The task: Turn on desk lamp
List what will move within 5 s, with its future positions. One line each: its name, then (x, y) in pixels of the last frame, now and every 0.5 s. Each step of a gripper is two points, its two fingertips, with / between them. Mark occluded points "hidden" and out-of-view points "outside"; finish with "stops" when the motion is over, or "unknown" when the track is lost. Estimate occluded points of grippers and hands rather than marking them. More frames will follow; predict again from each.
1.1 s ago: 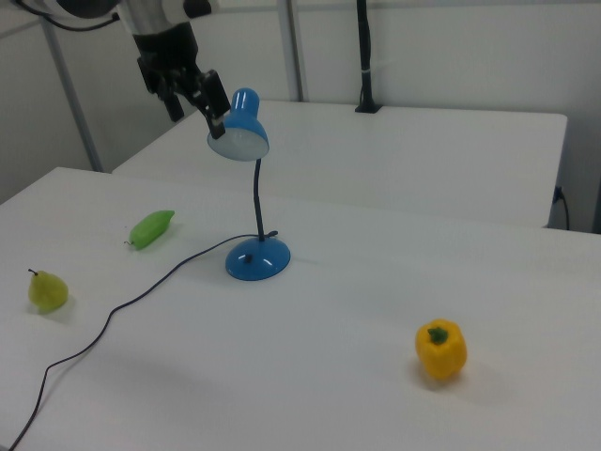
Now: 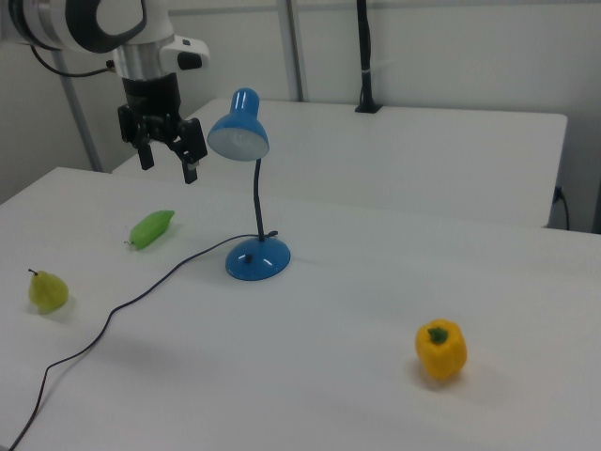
gripper: (190, 183)/(151, 171) (184, 193)/(156, 186) (195, 191)/(195, 190) (208, 211)/(208, 211) (228, 233)/(228, 233) (238, 241)/(237, 241) (246, 248)/(246, 248) (253, 251)/(253, 251) (254, 252)/(253, 252) (254, 256)/(253, 256) (250, 255)/(249, 255)

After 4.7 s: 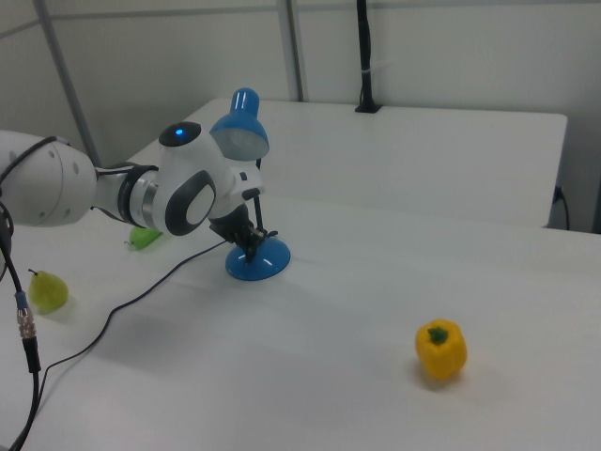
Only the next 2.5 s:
gripper: (253, 256)/(253, 256) (245, 256)/(245, 256) (243, 256)/(243, 256) (232, 243)/(231, 243) (214, 234)/(211, 233) (217, 236)/(193, 221)

